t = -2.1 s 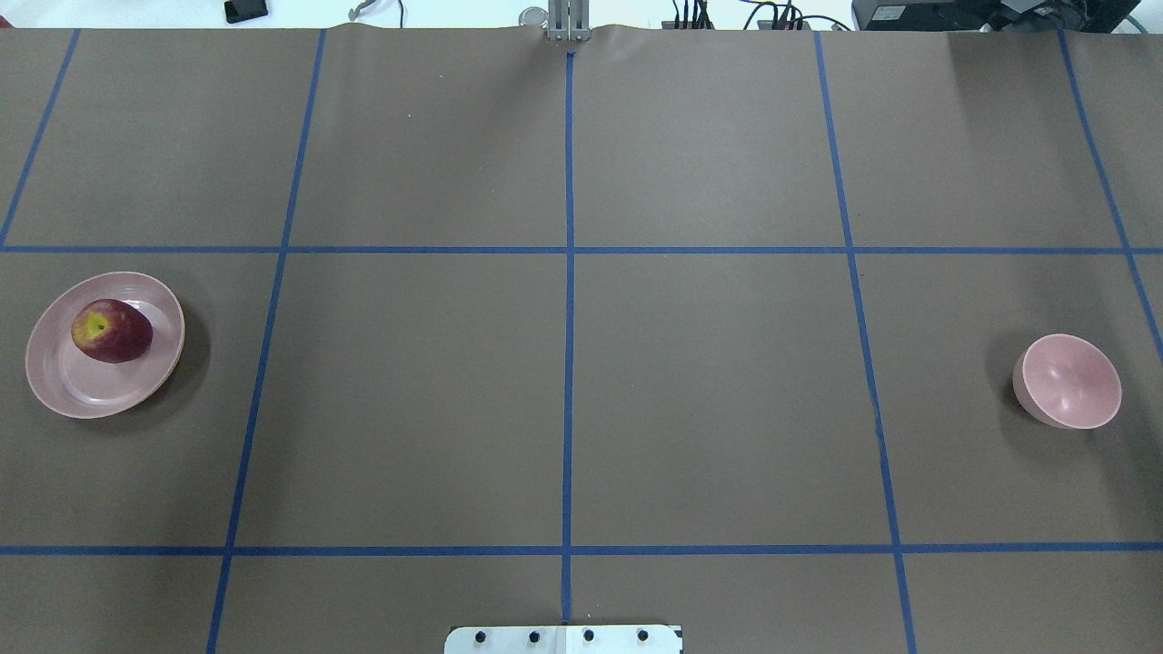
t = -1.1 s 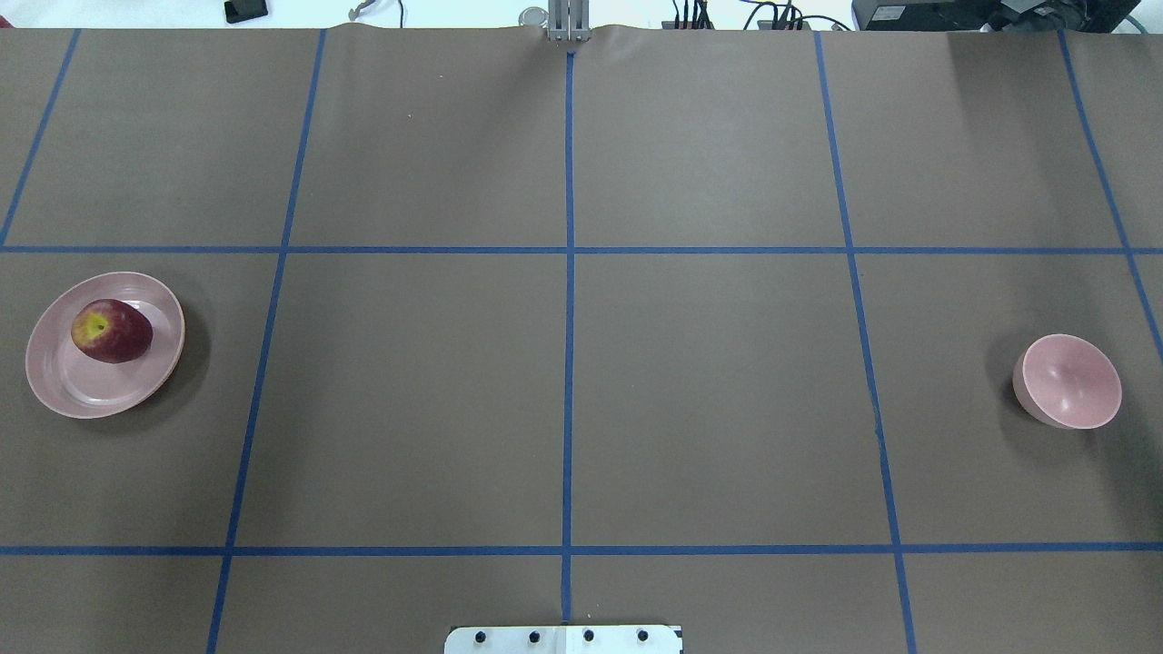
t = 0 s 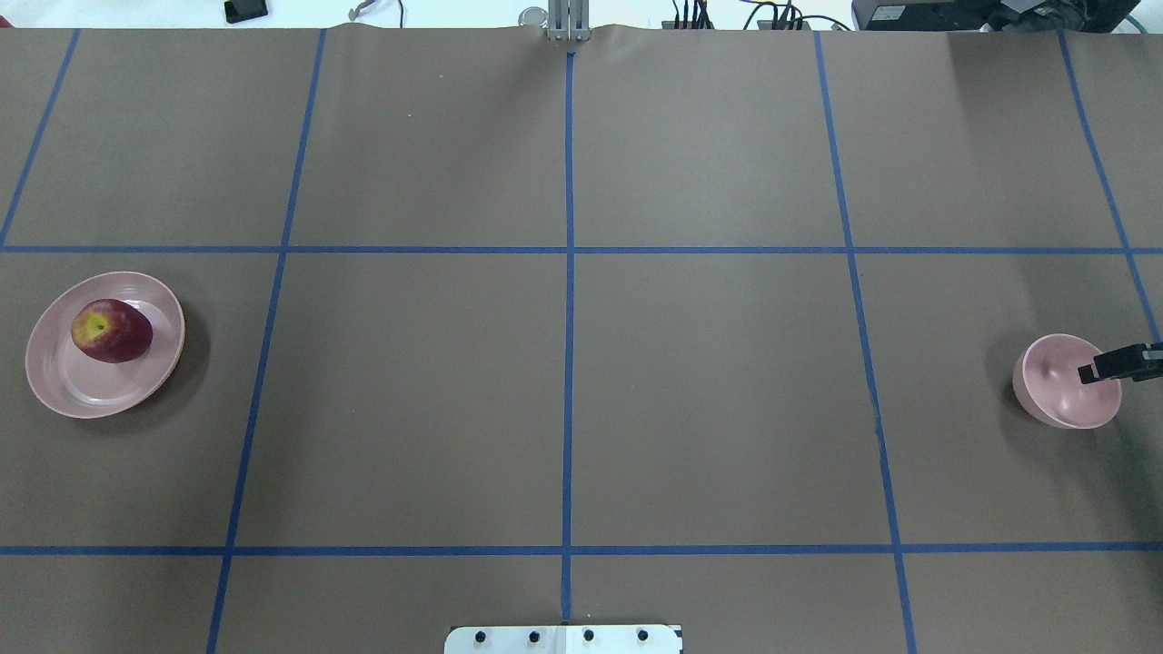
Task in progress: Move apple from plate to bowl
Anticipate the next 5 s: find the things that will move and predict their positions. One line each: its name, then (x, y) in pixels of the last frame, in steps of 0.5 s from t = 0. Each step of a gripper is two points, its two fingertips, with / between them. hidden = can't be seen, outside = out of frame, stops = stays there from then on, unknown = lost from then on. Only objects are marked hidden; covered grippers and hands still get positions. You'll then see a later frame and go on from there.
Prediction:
small pink bowl: (1067, 381) (1062, 377) (1028, 351) (879, 318) (731, 284) (641, 306) (575, 339) (567, 352) stops
robot's right gripper: (1072, 375)/(1121, 372) (1086, 381)/(1100, 380) (1053, 347)/(1055, 347) (919, 286)/(921, 287) (764, 289)/(767, 290) (668, 315)/(670, 316) (611, 356)/(614, 357) (604, 370)/(607, 371) (590, 363)/(609, 370) (585, 298)/(649, 320) (744, 193)/(814, 205)

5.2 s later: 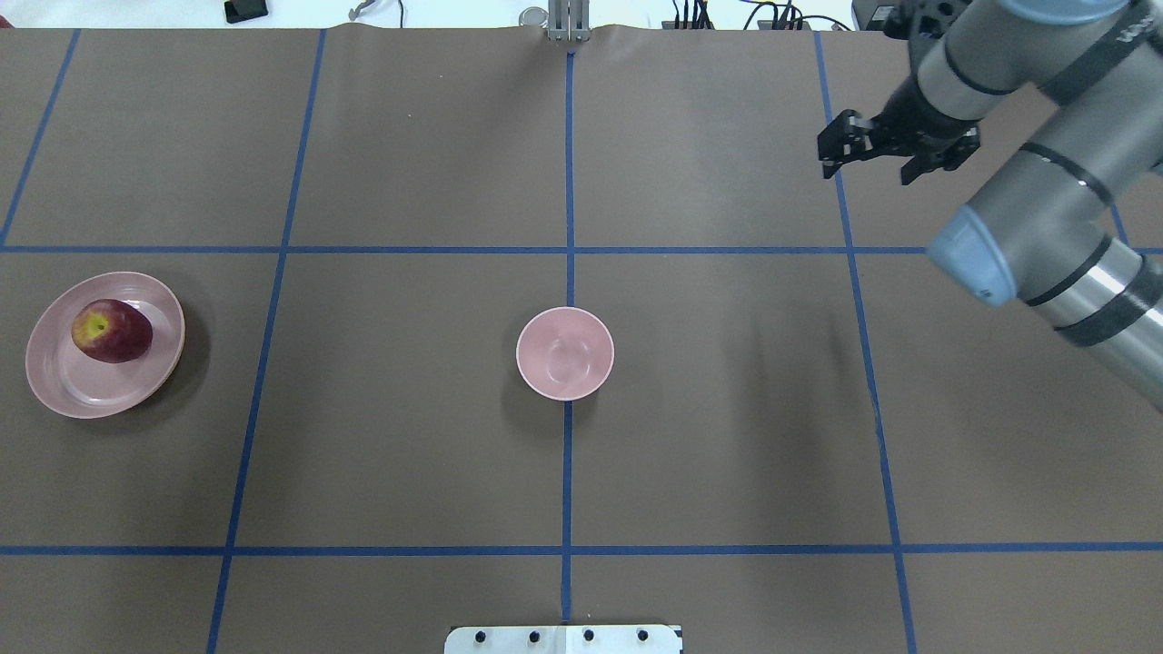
red apple: (111, 331) (111, 331) (111, 331) (111, 331) (111, 331) (111, 331) (109, 330) (108, 328) (125, 310) (175, 297) (380, 305)
robot's left gripper: outside outside outside outside (12, 282)/(80, 302) (30, 293)/(97, 313) (51, 295)/(114, 315) (60, 297)/(115, 315) (77, 279)/(133, 297) (204, 271)/(268, 281) (428, 289)/(491, 290)
robot's right gripper: (824, 174)/(894, 179) (1068, 179)/(1138, 168) outside outside outside stops

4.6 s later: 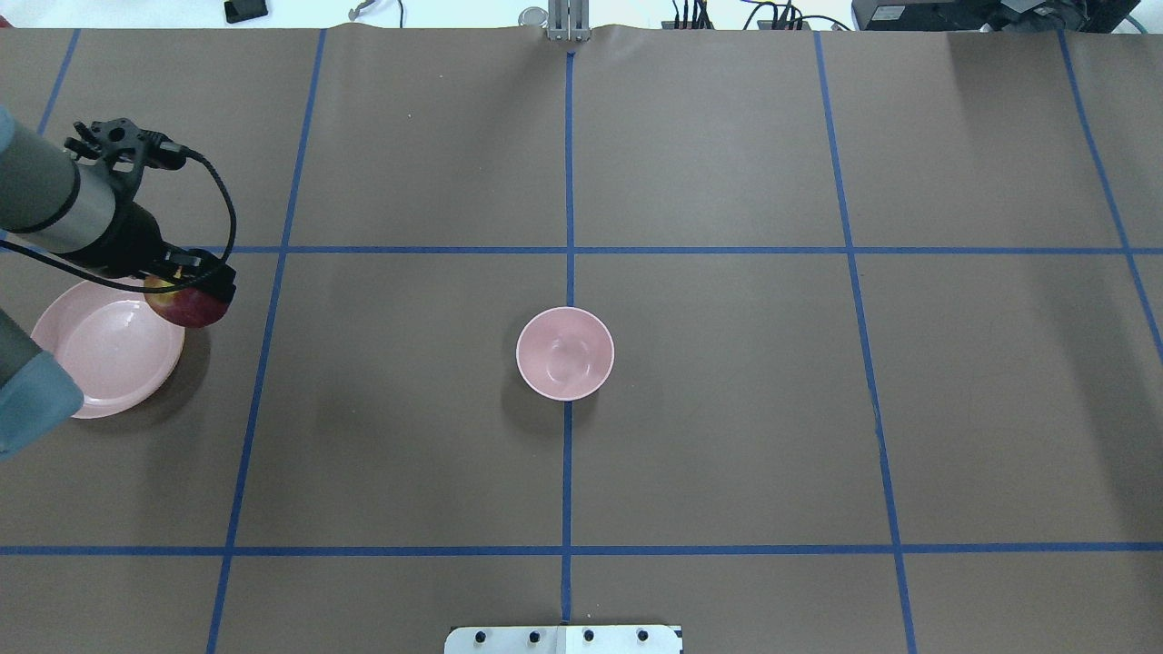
red apple: (187, 294) (438, 309) (551, 332) (561, 348) stops
robot's left gripper: (255, 279)/(318, 287) (464, 288)/(526, 288) (516, 312)/(577, 310) (523, 325)/(582, 324) (517, 324)/(586, 323) (519, 316)/(591, 315) (398, 300)/(475, 310) (134, 242)/(212, 268) outside outside outside

